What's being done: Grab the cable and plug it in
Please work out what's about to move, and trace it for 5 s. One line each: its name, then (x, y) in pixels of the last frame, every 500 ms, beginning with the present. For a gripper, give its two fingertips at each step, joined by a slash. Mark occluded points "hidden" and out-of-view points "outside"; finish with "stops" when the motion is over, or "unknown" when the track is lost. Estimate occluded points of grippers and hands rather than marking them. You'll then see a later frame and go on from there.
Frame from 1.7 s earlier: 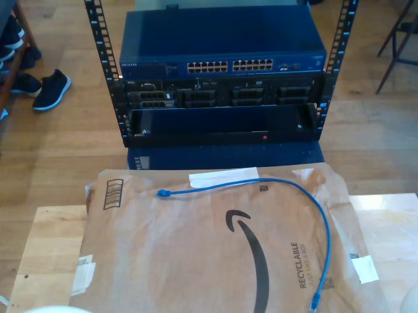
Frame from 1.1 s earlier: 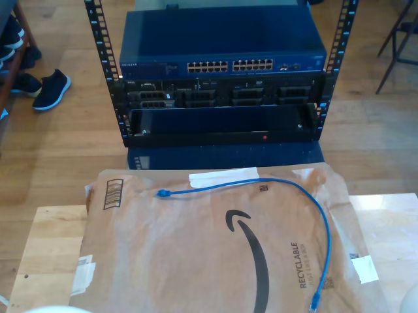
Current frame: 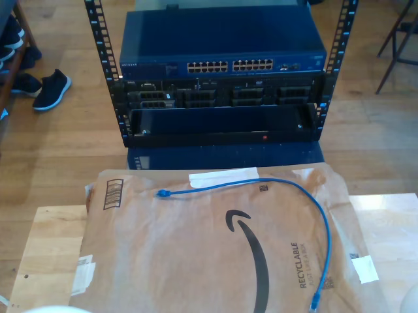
blue ethernet cable: (290, 183) (290, 183) (290, 183) (290, 183) (290, 183) (290, 183) (290, 183) (290, 187) (288, 199) (287, 210) (280, 209)
robot's left gripper: outside outside outside outside (35, 288)/(45, 252) (80, 251)/(85, 218) (96, 244)/(99, 211) (96, 245)/(100, 213) (134, 208)/(136, 178) (156, 156)/(165, 123) (159, 152)/(170, 121)
robot's right gripper: outside outside outside outside (291, 202)/(303, 236) (202, 182)/(208, 212) (193, 173)/(197, 201) (183, 191)/(184, 194) (217, 199)/(217, 203) (213, 166)/(213, 169) (201, 163)/(201, 167)

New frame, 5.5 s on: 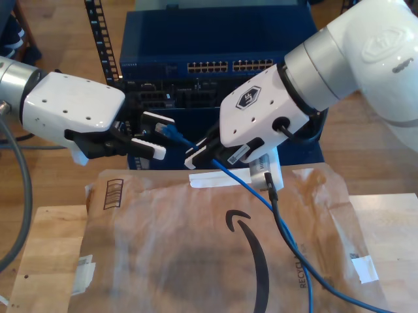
blue ethernet cable: (274, 211) (273, 213) (272, 213) (271, 213) (271, 213) (267, 215) (258, 218) (241, 219) (239, 204) (233, 204) (231, 203)
robot's left gripper: (158, 149)/(166, 127) (159, 147)/(165, 130) (161, 143)/(165, 132) (160, 130)/(161, 126) (158, 135)/(161, 126) (159, 138)/(162, 130) (161, 141)/(162, 137) (141, 139)/(143, 138) (118, 124)/(122, 125) (112, 124)/(117, 125) (109, 120)/(115, 121)
robot's right gripper: (194, 159)/(194, 162) (195, 161)/(195, 164) (195, 162)/(195, 166) (195, 162)/(194, 165) (195, 162)/(195, 165) (195, 162)/(195, 165) (197, 151)/(197, 172) (226, 79)/(221, 136) (156, 93)/(159, 158) (148, 94)/(151, 152) (141, 101)/(142, 145)

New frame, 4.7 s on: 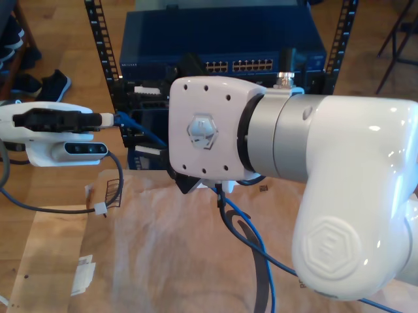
blue ethernet cable: (231, 204) (231, 202) (231, 203) (231, 202) (239, 198) (261, 181) (297, 176) (362, 189) (382, 207) (391, 216) (394, 224)
robot's left gripper: (112, 121)/(117, 122) (109, 120)/(115, 121) (110, 120)/(115, 121) (112, 121)/(117, 122) (112, 121)/(117, 122) (91, 119)/(125, 124) (28, 194)/(53, 185) outside/(6, 311) outside outside outside
robot's right gripper: (146, 94)/(147, 144) (138, 107)/(139, 142) (126, 114)/(128, 145) (130, 105)/(131, 134) (130, 109)/(131, 130) (133, 106)/(133, 116) (205, 87)/(203, 95) (304, 98)/(303, 104) (316, 114)/(316, 119) (317, 115)/(318, 120) (315, 121)/(315, 126)

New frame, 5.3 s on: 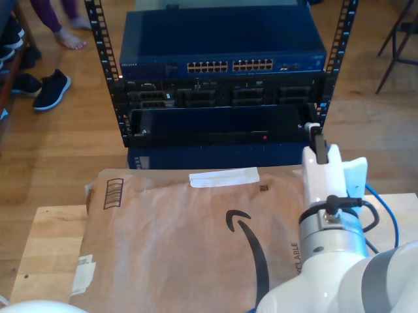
blue ethernet cable: (396, 231) (388, 234) (390, 248) (382, 246) (367, 229) (351, 209) (329, 194) (316, 185) (315, 177) (317, 172) (318, 170)
robot's right gripper: (316, 133)/(317, 138) (307, 138)/(308, 143) (304, 142)/(305, 147) (301, 150)/(302, 155) (302, 131)/(302, 136) (302, 93)/(301, 98) (277, 85)/(276, 90) (270, 77)/(269, 81) (273, 77)/(272, 81) (278, 73)/(277, 77) (280, 72)/(279, 76)

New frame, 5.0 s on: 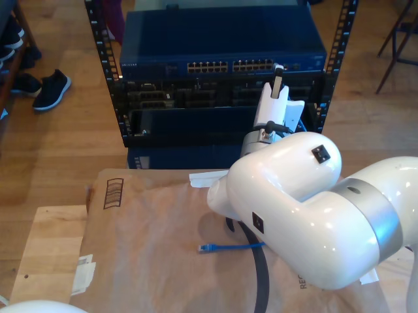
robot's right gripper: (280, 72)/(279, 76) (275, 71)/(274, 75) (277, 70)/(276, 74) (273, 71)/(273, 75) (272, 71)/(271, 75) (273, 69)/(273, 73) (274, 68)/(274, 72) (273, 69)/(272, 73) (273, 70)/(273, 73) (273, 69)/(273, 73) (270, 67)/(270, 71)

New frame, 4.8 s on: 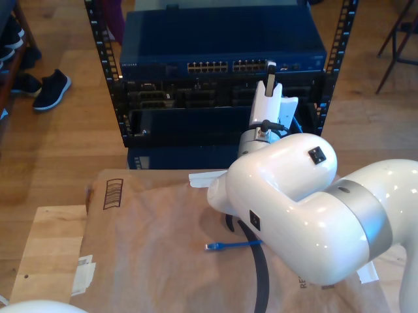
blue ethernet cable: (314, 169) (315, 168) (314, 167) (318, 169) (323, 175) (325, 179) stops
robot's right gripper: (273, 69)/(272, 73) (273, 68)/(273, 71) (271, 67)/(270, 70) (272, 65)/(271, 75) (275, 76)/(276, 95) (354, 113)/(372, 147) outside outside outside outside outside

